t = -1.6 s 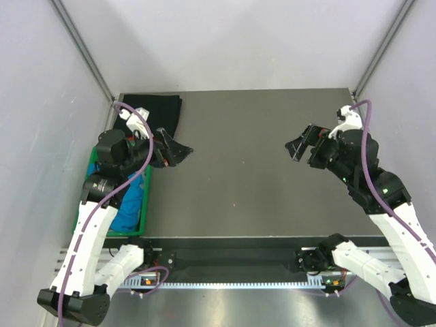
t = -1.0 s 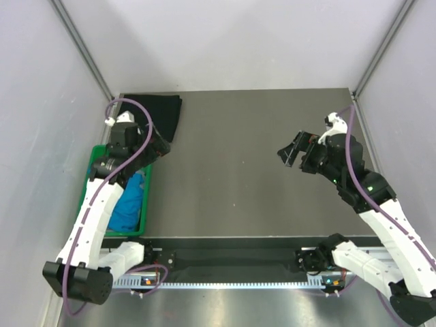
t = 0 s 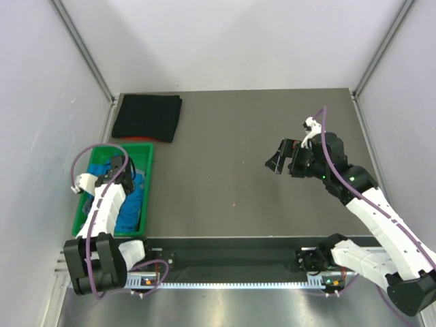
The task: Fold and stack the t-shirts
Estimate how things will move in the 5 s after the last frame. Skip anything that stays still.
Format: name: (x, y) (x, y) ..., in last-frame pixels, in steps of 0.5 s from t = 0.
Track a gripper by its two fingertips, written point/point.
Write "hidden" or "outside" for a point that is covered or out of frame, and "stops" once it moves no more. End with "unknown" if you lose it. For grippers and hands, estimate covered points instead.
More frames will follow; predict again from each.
blue t-shirt: (116, 196) (116, 195) (116, 194) (117, 174) (204, 149) (222, 172) (221, 173) (228, 165) stops
robot's left gripper: (109, 210)/(113, 194) (103, 215)/(105, 198) (108, 206)/(108, 206) (104, 123)/(104, 123) (209, 112)/(209, 112) (223, 178)/(223, 178) (248, 142)/(248, 142) (260, 134)/(269, 131) (205, 162)/(219, 161) (190, 184)/(205, 182) (191, 182)/(204, 179)
robot's right gripper: (267, 163)/(288, 165) (265, 164)/(286, 166) (264, 165)/(285, 168) (266, 166)/(287, 169) (276, 162)/(297, 166) (279, 171)/(299, 177) (273, 187)/(289, 191) (276, 182)/(293, 187) (267, 180)/(279, 183) (269, 188)/(281, 194) (280, 186)/(280, 186)

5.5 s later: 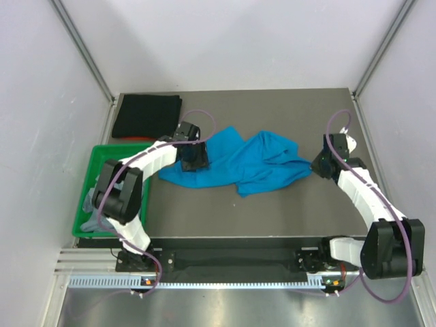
blue t-shirt: (241, 163) (247, 161) (249, 158) (249, 157) (249, 157) (249, 157) (249, 157) (249, 156) (249, 155) (259, 157) (261, 158)
robot's left gripper: (196, 171)/(209, 168) (203, 166)/(214, 163) (211, 146)/(222, 144) (213, 151)/(224, 149) (208, 158)/(219, 156) (205, 158)/(217, 156) (202, 160)/(214, 158) (201, 159)/(212, 157) (186, 157)/(199, 157) (185, 177)/(199, 176) (191, 184)/(206, 182)
robot's right gripper: (314, 169)/(314, 169) (336, 158)/(336, 158) (323, 117)/(329, 120) (305, 167)/(308, 169) (290, 191)/(292, 193) (288, 188)/(289, 190) (287, 186)/(288, 188) (284, 187)/(284, 187) (321, 150)/(321, 150) (338, 149)/(338, 149) (327, 159)/(327, 159)

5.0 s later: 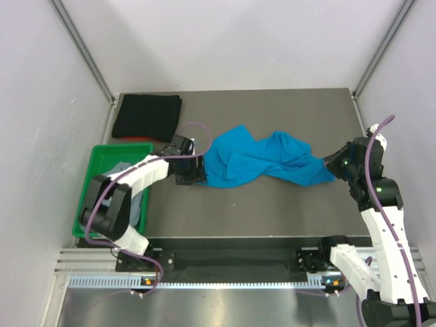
blue t-shirt: (262, 158) (266, 156) (274, 151) (280, 147) (285, 128) (270, 156) (268, 162) stops
robot's left gripper: (192, 184)/(206, 182) (202, 179)/(202, 179) (195, 133)/(195, 133) (198, 113)/(198, 113) (192, 105)/(192, 105) (198, 171)/(198, 171) (194, 157)/(202, 155) (193, 180)/(197, 177) (195, 167)/(200, 163) (196, 169)/(200, 164) (195, 171)/(199, 166)
robot's right gripper: (327, 158)/(327, 158) (330, 157)/(330, 157) (374, 136)/(374, 136) (372, 112)/(372, 112) (401, 97)/(401, 97) (361, 164)/(361, 164) (349, 162)/(349, 162) (344, 160)/(344, 160) stops

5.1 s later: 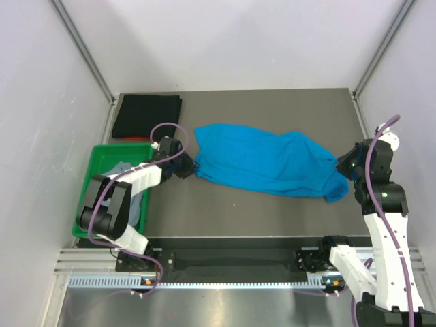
blue t-shirt: (268, 162) (268, 162) (268, 162) (274, 146) (259, 161) (257, 156) (279, 116) (266, 140) (264, 152) stops
robot's left gripper: (195, 170)/(199, 166) (197, 168)/(199, 166) (196, 159)/(196, 159) (176, 120)/(176, 120) (147, 123)/(147, 123) (213, 68)/(213, 68) (203, 79)/(203, 79) (190, 185)/(190, 185) (187, 196)/(187, 196) (183, 194)/(183, 194) (186, 193)/(186, 193)
robot's right gripper: (341, 158)/(341, 158) (340, 159)/(340, 159) (338, 161)/(338, 161) (364, 136)/(364, 136) (380, 162)/(380, 162) (341, 79)/(341, 79) (413, 62)/(413, 62) (342, 193)/(342, 193) (350, 189)/(350, 189) (343, 203)/(343, 203) (331, 187)/(331, 187)

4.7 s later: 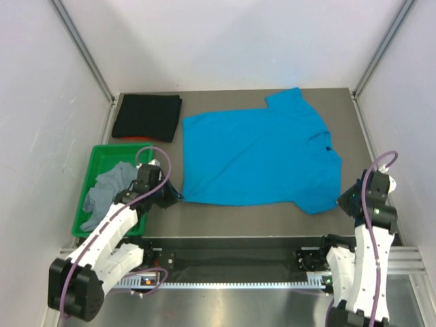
blue t-shirt: (263, 155) (264, 150) (265, 145) (265, 142) (265, 141) (264, 140) (264, 140) (264, 140) (263, 140) stops
robot's left gripper: (183, 198)/(183, 198) (187, 180)/(187, 180) (185, 168)/(185, 168) (186, 164)/(186, 164) (186, 160)/(186, 160) (184, 154)/(184, 154) (177, 154)/(183, 151) (191, 166)/(195, 164) (189, 172)/(193, 170) (185, 170)/(188, 169) (184, 171)/(187, 169)
robot's right gripper: (341, 202)/(341, 202) (331, 166)/(331, 166) (341, 153)/(341, 153) (340, 142)/(340, 142) (338, 138)/(338, 138) (331, 132)/(331, 132) (326, 129)/(326, 129) (325, 126)/(325, 126) (320, 126)/(320, 126) (316, 123)/(316, 123) (309, 117)/(309, 117)

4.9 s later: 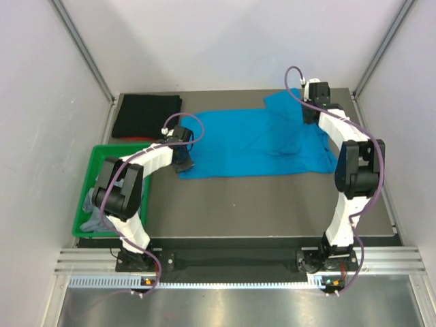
robot's left gripper: (184, 171)/(188, 169) (184, 171)/(187, 169) (184, 171)/(188, 169) (186, 163)/(191, 161) stops
robot's right gripper: (309, 119)/(309, 119) (309, 118)/(309, 118) (304, 120)/(310, 118) (297, 142)/(306, 146) (294, 150)/(299, 154) (294, 151)/(299, 155) (296, 149)/(300, 152) (295, 147)/(298, 150) (294, 148)/(297, 151) (296, 150)/(296, 150) (290, 141)/(290, 141)

